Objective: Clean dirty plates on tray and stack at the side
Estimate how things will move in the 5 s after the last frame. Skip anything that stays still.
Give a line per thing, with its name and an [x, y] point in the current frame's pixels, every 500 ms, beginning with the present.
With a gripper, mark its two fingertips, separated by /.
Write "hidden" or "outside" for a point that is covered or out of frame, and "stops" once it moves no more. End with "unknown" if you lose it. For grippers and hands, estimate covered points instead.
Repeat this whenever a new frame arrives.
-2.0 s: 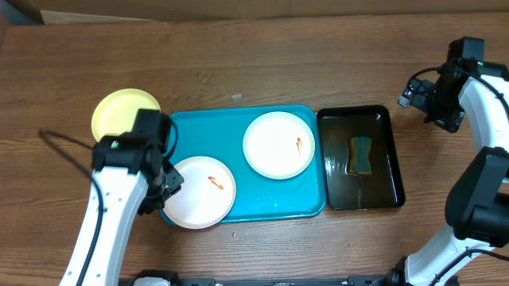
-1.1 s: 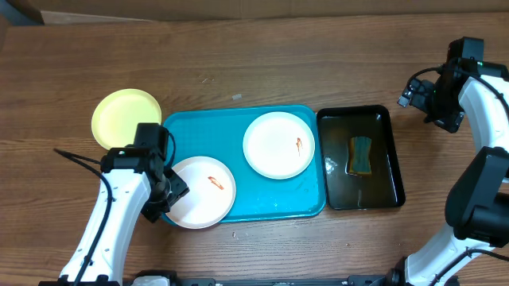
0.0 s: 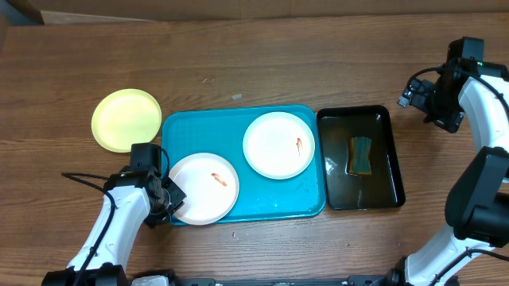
pinkish-white plate with sauce streak: [203, 188] [201, 168] stops
robot's left gripper: [168, 212]/[174, 206] [169, 192]/[175, 187] [165, 157]/[183, 146] [218, 127]/[243, 124] [233, 126]/[259, 127] [236, 125]/[258, 126] [238, 137]/[255, 138] [242, 132]/[256, 133] [244, 139]/[251, 140] stops
robot's right gripper: [402, 104]/[436, 123] [402, 104]/[436, 123] [402, 104]/[436, 123] [402, 104]/[436, 123] [402, 104]/[436, 123] [402, 104]/[436, 123] [402, 104]/[436, 123] [402, 104]/[436, 123] [402, 101]/[435, 120] [383, 92]/[406, 108] [362, 119]/[394, 130]

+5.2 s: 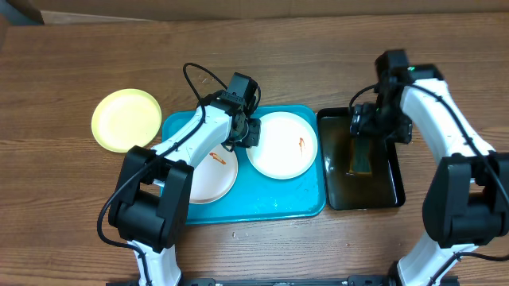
green and yellow sponge: [360, 156] [361, 158] [362, 161] [362, 162] [361, 164] [361, 166] [360, 167] [360, 167] [360, 164] [365, 153] [368, 147]
robot's right gripper: [357, 133]/[391, 140] [356, 162]/[383, 169] [355, 155]/[385, 163] [355, 172]/[374, 177] [350, 157]/[375, 164] [353, 155]/[362, 157] [349, 156]/[365, 160] [348, 158]/[365, 162] [357, 153]/[357, 153] [358, 151]/[359, 151] [372, 141]/[372, 141]

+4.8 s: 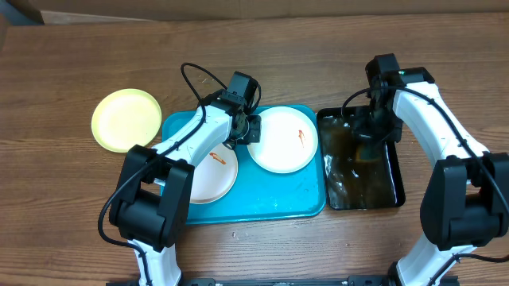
green and yellow sponge: [367, 147] [369, 147] [332, 125] [323, 132] [315, 138] [309, 144] [307, 146] [296, 154] [320, 151] [354, 146] [361, 154]
robot's right gripper: [367, 141]/[368, 141] [371, 138]/[371, 138] [328, 113]/[328, 113] [309, 117]/[309, 117] [304, 131]/[312, 130] [301, 134]/[311, 134] [304, 141]/[309, 140] [294, 148]/[294, 148] [293, 144]/[293, 144] [355, 137]/[355, 137] [353, 148]/[371, 151]

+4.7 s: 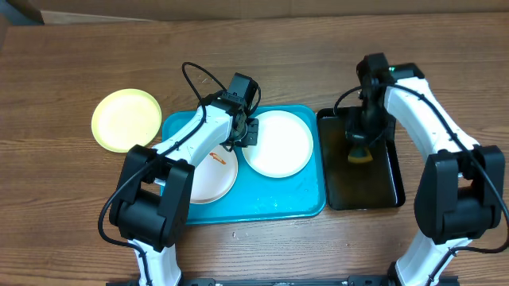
white plate: [278, 144] [278, 144] [278, 144] [278, 144] [278, 142] [274, 133] [270, 113] [305, 119] [340, 109] [355, 100] [321, 96]
robot's left gripper: [242, 139]/[243, 139] [241, 139]/[244, 139] [241, 139]/[244, 139] [239, 138]/[246, 138] [244, 138]/[244, 138] [240, 124]/[240, 124] [238, 103]/[238, 103] [278, 105]/[278, 105] [318, 88]/[318, 88] [335, 77]/[336, 77] [314, 90]/[314, 90]
robot's right gripper: [361, 144]/[361, 144] [350, 144]/[377, 149] [365, 147]/[367, 147] [352, 128]/[380, 135] [385, 109]/[420, 125] [405, 113]/[440, 133] [408, 107]/[443, 128] [425, 107]/[457, 131] stops

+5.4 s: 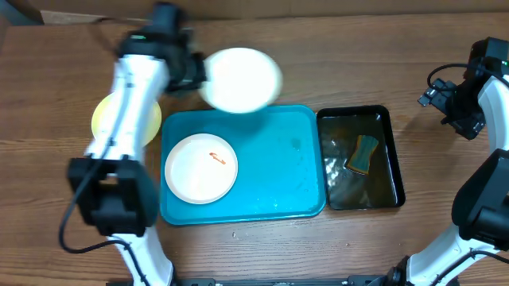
pinkish-white plate with sauce streak: [201, 168] [201, 168] [201, 168] [201, 168] [201, 168] [202, 168] [203, 167] [219, 160] [240, 151] [250, 148] [256, 147]
white plate: [240, 80] [164, 100] [122, 114] [126, 120] stops
robot's left gripper: [195, 85]/[195, 85] [93, 128]/[93, 128] [82, 143]/[98, 124] [118, 131]/[138, 114] [153, 149]/[179, 139] [166, 180]/[184, 172] [164, 180]/[176, 173] [179, 176]/[179, 176] [222, 165]/[232, 162] [209, 150]/[223, 146] [214, 145]/[228, 143]
robot's right gripper: [425, 107]/[457, 131] [425, 107]/[457, 131] [425, 107]/[457, 131] [425, 106]/[457, 131] [425, 106]/[457, 131] [425, 107]/[457, 131] [425, 107]/[457, 131] [425, 107]/[457, 131] [425, 107]/[457, 131] [425, 107]/[457, 131] [429, 94]/[460, 118]

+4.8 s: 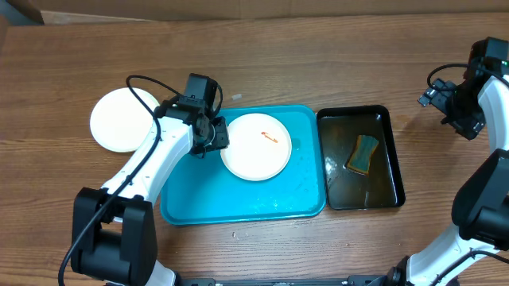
green and yellow sponge: [363, 155] [363, 155] [362, 155] [362, 159] [361, 168] [363, 163] stops
robot's left gripper: [209, 144]/[222, 141] [214, 146]/[229, 144] [212, 147]/[228, 145] [211, 150]/[228, 148] [209, 151]/[229, 149] [209, 152]/[229, 150] [207, 152]/[227, 150] [210, 149]/[224, 147] [219, 146]/[221, 145] [218, 154]/[226, 152] [224, 160]/[224, 160]
robot's right gripper: [425, 106]/[457, 131] [406, 90]/[432, 116] [380, 120]/[399, 135] [353, 157]/[378, 165] [353, 171]/[371, 176] [353, 148]/[380, 153] [353, 148]/[373, 152] [352, 130]/[376, 136] [352, 132]/[377, 137] [351, 132]/[379, 138] [352, 134]/[381, 139]

